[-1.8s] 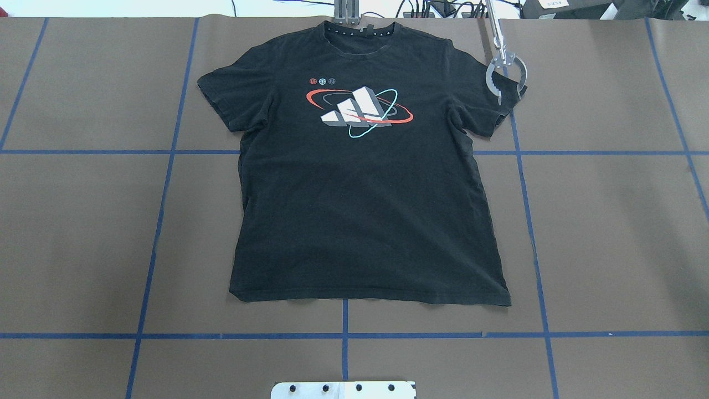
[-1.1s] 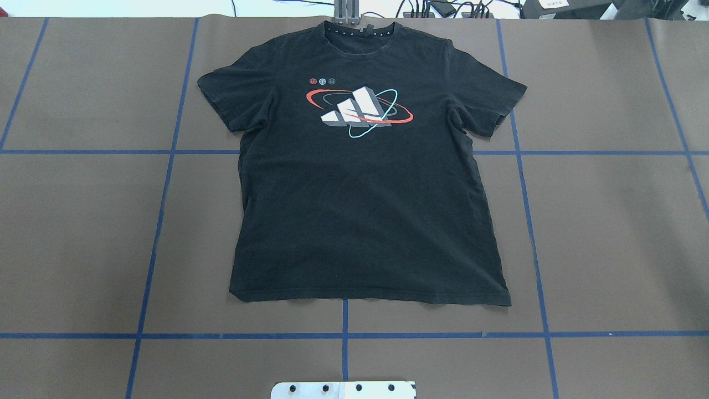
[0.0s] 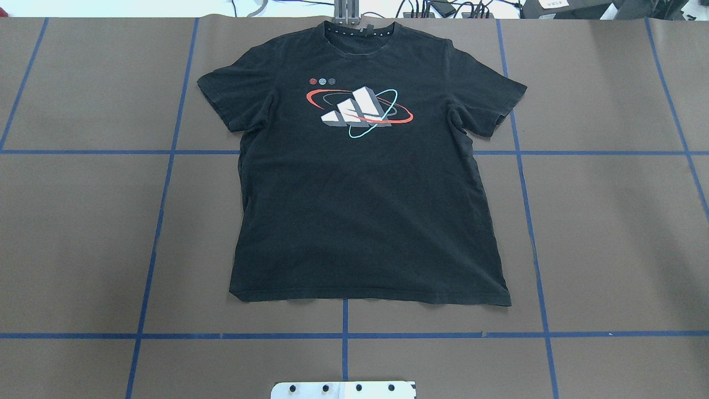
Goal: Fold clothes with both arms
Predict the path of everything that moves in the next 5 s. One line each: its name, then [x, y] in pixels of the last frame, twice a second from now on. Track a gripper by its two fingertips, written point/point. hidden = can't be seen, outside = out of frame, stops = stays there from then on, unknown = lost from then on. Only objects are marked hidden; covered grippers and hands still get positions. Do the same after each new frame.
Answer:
robot's right gripper: outside outside outside [639, 121]/[675, 119] [560, 91]/[591, 88] [522, 84]/[553, 79] [512, 88]/[541, 84] [508, 92]/[535, 88] [508, 90]/[532, 86] [513, 91]/[527, 89] [517, 86]/[517, 86]

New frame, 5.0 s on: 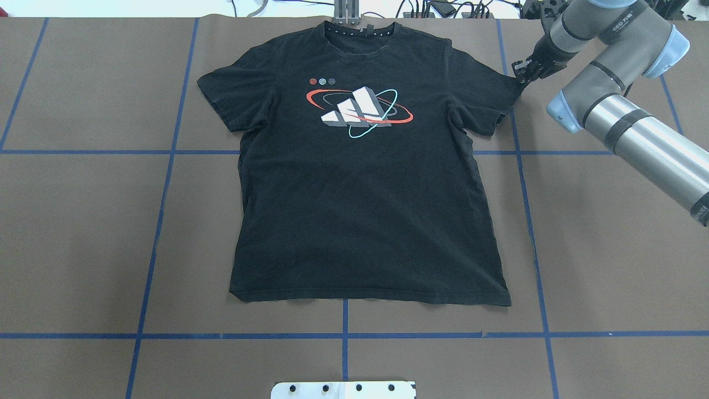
robot's left gripper: outside outside outside outside [20, 64]/[57, 74] [138, 88]/[171, 96] [162, 90]/[192, 95] [172, 88]/[193, 89] [187, 84]/[203, 84] [195, 87]/[209, 87] [203, 86]/[205, 86]
robot's right gripper: [517, 86]/[518, 86] [463, 82]/[464, 82] [415, 74]/[415, 74] [407, 75]/[408, 75] [401, 81]/[416, 83] [446, 110]/[479, 117] [489, 137]/[521, 143] [493, 140]/[525, 147] [495, 143]/[528, 150] stops

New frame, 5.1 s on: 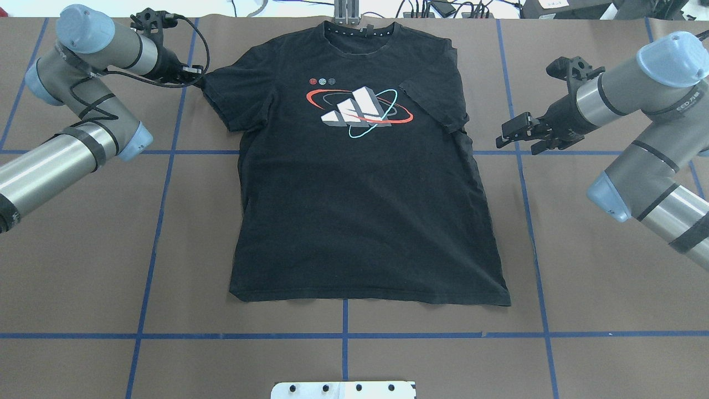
robot's left gripper: [204, 85]/[204, 85] [224, 66]/[224, 66] [280, 65]/[280, 65] [310, 74]/[310, 74] [299, 80]/[327, 70] [266, 103]/[299, 92] [249, 109]/[282, 97] [246, 111]/[279, 98] stops
robot's right gripper: [498, 145]/[530, 151] [498, 144]/[531, 150] [498, 144]/[531, 150] [497, 143]/[530, 149] [499, 149]/[533, 156] [500, 202]/[536, 216] [490, 260]/[527, 273] [488, 288]/[525, 301] [489, 298]/[524, 310] [500, 304]/[515, 309] [504, 307]/[505, 307]

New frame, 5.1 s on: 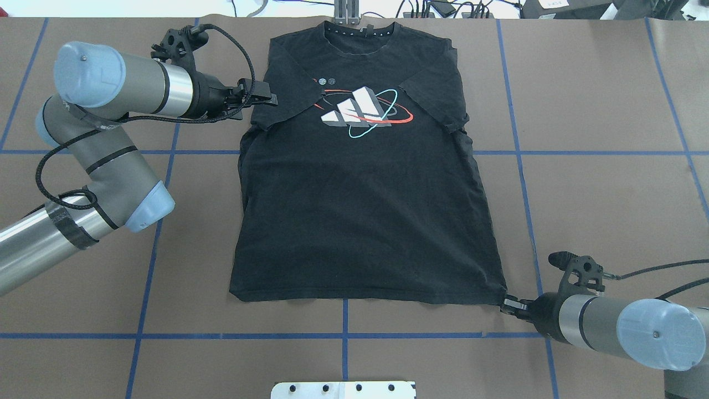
black printed t-shirt: [364, 174] [366, 176] [371, 183] [371, 183] [371, 183] [371, 183] [370, 184] [367, 190] [368, 200] [372, 212] [371, 196]
robot's left gripper: [243, 114]/[276, 101] [226, 129]/[258, 116] [201, 210]/[233, 196] [218, 277]/[249, 266] [225, 299]/[250, 291] [229, 301]/[247, 296] [237, 297]/[237, 297] [210, 302]/[210, 302] [208, 308]/[208, 308] [205, 320]/[205, 320] [211, 264]/[211, 264]
robot's right gripper: [504, 307]/[504, 307] [516, 313]/[516, 313] [521, 321]/[521, 321] [519, 321]/[520, 321] [518, 320]/[518, 320] [518, 317]/[518, 317] [519, 316]/[520, 316] [532, 313]/[533, 313] [548, 323]/[548, 323] [568, 336]/[568, 337] [559, 287]/[559, 287]

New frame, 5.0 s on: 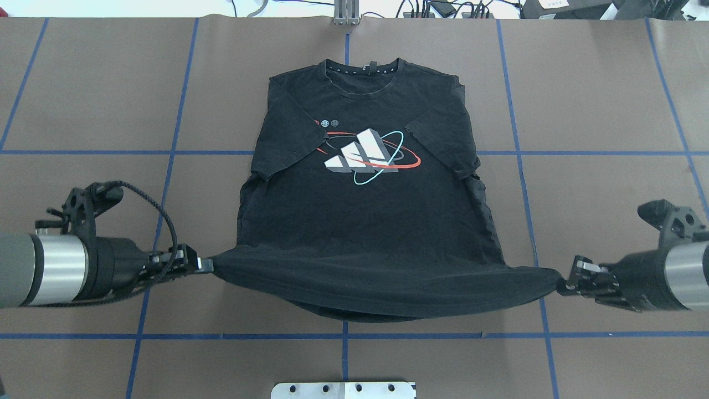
black printed t-shirt: [371, 197] [366, 167] [364, 148] [363, 137] [358, 127] [356, 127] [356, 127] [356, 127] [356, 127] [356, 127] [365, 143]
robot's left gripper: [211, 268]/[211, 268] [210, 176]/[210, 176] [222, 105]/[223, 105] [243, 72]/[243, 72] [235, 59]/[236, 58] [214, 48]/[235, 36] [216, 44]/[243, 28] [216, 43]/[244, 27] [215, 44]/[243, 28] [209, 49]/[237, 33] [199, 57]/[227, 42]
robot's right gripper: [560, 290]/[561, 291] [538, 193]/[538, 193] [526, 113]/[527, 113] [496, 81]/[497, 81] [485, 68]/[487, 68] [463, 47]/[491, 59] [460, 88]/[494, 109] [466, 152]/[498, 175] [461, 180]/[492, 200] [461, 184]/[486, 200] [468, 192]/[471, 194]

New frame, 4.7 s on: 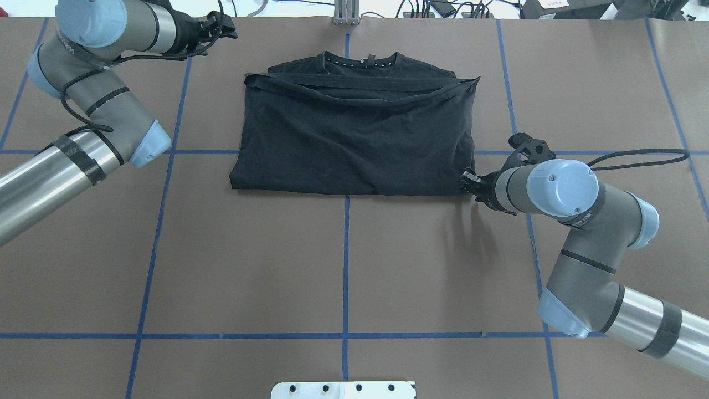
black printed t-shirt: [356, 127] [371, 153] [387, 179] [398, 212] [404, 247] stops
robot's left gripper: [207, 51]/[234, 36] [197, 59]/[225, 44] [200, 57]/[228, 42] [208, 88]/[235, 70] [238, 141]/[268, 123] [255, 196]/[286, 183] [251, 207]/[274, 198] [252, 209]/[270, 202] [260, 207]/[267, 204] [264, 206]/[264, 206] [259, 194]/[259, 194]
robot's right gripper: [464, 188]/[479, 198] [469, 195]/[470, 195] [487, 243]/[487, 244] [454, 380]/[454, 380] [438, 358]/[471, 383] [440, 245]/[478, 277] [432, 181]/[467, 209] [435, 175]/[470, 202] stops

